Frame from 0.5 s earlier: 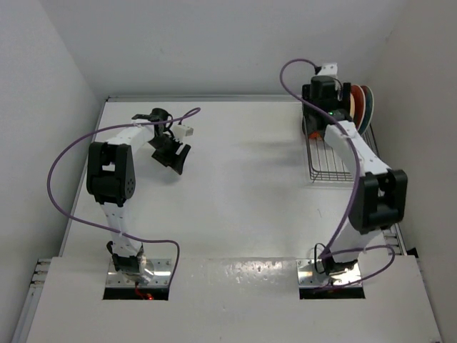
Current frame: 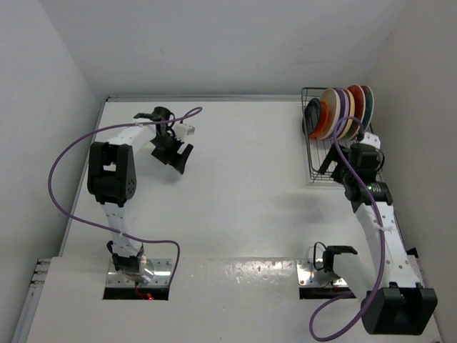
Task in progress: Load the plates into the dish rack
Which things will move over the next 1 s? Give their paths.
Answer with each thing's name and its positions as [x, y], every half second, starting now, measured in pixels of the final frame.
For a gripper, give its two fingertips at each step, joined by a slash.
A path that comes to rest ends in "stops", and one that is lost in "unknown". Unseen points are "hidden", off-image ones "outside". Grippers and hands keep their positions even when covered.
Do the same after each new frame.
robot's left gripper: [168, 164]/[184, 173] [181, 166]/[195, 178] [179, 167]/[194, 179]
robot's right gripper: [324, 165]/[351, 175] [324, 197]/[349, 211] [324, 196]/[348, 210]

